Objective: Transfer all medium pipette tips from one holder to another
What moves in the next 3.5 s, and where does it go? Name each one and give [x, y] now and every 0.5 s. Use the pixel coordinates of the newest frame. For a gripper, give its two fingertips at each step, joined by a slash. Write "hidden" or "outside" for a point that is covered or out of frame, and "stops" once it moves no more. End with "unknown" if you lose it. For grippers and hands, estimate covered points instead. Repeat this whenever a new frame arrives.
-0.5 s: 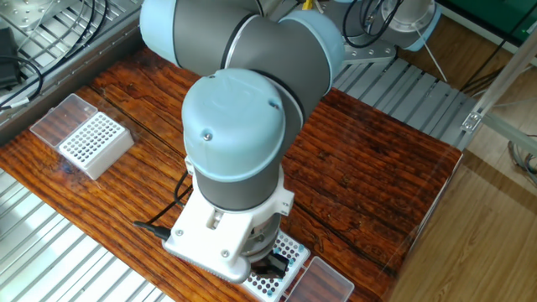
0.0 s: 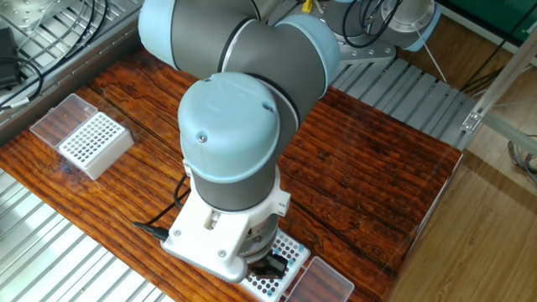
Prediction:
gripper: [249, 270]/[249, 270] [249, 268]/[248, 267] [247, 267]/[247, 266] [248, 265]/[247, 265] [256, 269]/[242, 263] [260, 274]/[241, 266] [234, 260]/[234, 260] [192, 214]/[191, 213]

